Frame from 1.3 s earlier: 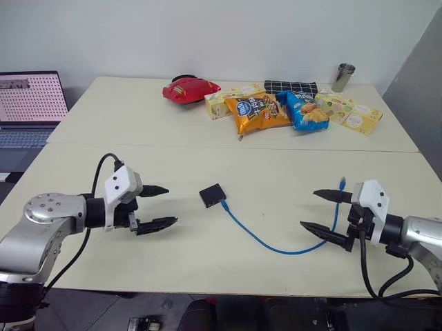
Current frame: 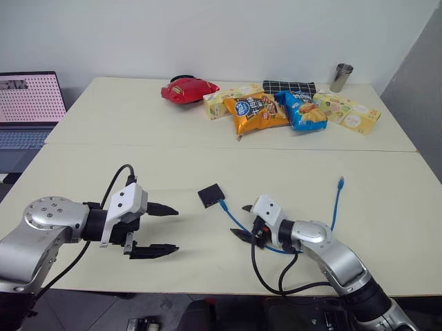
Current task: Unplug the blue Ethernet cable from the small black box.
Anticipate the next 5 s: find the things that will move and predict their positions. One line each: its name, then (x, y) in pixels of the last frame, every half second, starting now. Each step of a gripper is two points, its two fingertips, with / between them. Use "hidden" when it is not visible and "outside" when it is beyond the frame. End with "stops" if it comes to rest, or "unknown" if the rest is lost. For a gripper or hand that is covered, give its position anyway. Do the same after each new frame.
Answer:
small black box: (212, 196) (231, 198) (255, 201) (274, 203) (259, 199) (243, 195) (235, 191) (232, 190) (233, 198) (233, 201) (233, 204)
blue Ethernet cable: (294, 252) (314, 249) (339, 245) (360, 242) (344, 225) (329, 208) (321, 199) (319, 199) (318, 204) stops
left gripper: (179, 213)/(180, 248) (188, 210)/(189, 244) (199, 206)/(200, 240) (211, 200)/(213, 234) (221, 195)/(223, 222) (230, 190)/(233, 210) (233, 190)/(236, 202) (232, 193)/(234, 199) (233, 199)/(233, 206) (232, 201)/(232, 210) (232, 203)/(231, 214)
right gripper: (242, 208)/(230, 229) (259, 205)/(249, 223) (280, 203)/(272, 219) (296, 201)/(288, 215) (278, 192)/(273, 204) (259, 184)/(258, 192) (250, 178)/(250, 186) (249, 179)/(249, 194) (251, 181)/(248, 207) (251, 185)/(248, 207) (251, 190)/(247, 206)

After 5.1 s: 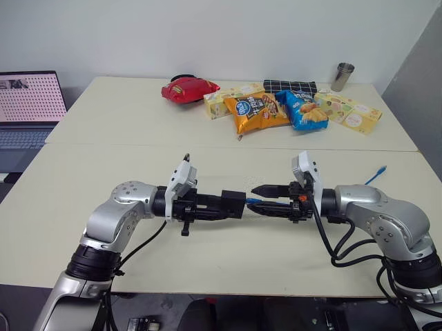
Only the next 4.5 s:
small black box: (233, 204) (232, 206) (233, 210) (233, 210) (233, 212) (222, 210) (216, 203) (210, 184) (202, 176) (194, 167)
blue Ethernet cable: (318, 205) (318, 206) (318, 208) (318, 209) (318, 210) (324, 208) (329, 209) stops
left gripper: (232, 203)/(231, 214) (232, 205)/(231, 215) (233, 208)/(231, 220) (233, 209)/(231, 221) (232, 210)/(231, 223) (222, 210)/(221, 221) (217, 204)/(217, 213) (206, 187)/(209, 196) (187, 185)/(194, 197) (168, 183)/(179, 197)
right gripper: (251, 190)/(247, 205) (249, 200)/(246, 207) (249, 201)/(247, 215) (248, 200)/(245, 214) (249, 205)/(246, 210) (263, 204)/(261, 209) (284, 180)/(277, 186) (291, 165)/(279, 176) (290, 170)/(277, 188) (288, 175)/(275, 199)

